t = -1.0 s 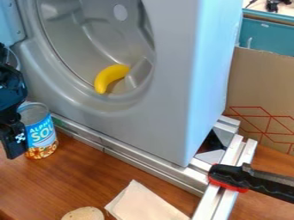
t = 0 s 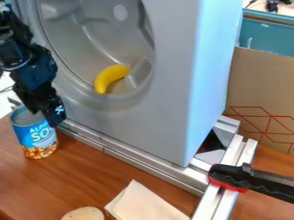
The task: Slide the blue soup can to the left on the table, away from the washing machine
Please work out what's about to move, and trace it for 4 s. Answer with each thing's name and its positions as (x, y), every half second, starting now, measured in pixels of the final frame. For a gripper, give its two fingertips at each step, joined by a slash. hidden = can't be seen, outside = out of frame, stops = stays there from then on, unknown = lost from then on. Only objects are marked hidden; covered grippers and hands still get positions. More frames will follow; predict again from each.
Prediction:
blue soup can: (34, 131) (34, 131) (34, 131) (25, 136) (15, 140) (6, 156) (0, 172) stops
robot gripper: (55, 124)/(34, 112) (59, 107)/(37, 95) (56, 107)/(33, 95) (45, 114)/(23, 102) (35, 122)/(13, 110) (25, 139)/(5, 126) (20, 149)/(0, 135) (19, 140)/(0, 128) (12, 146)/(0, 133)

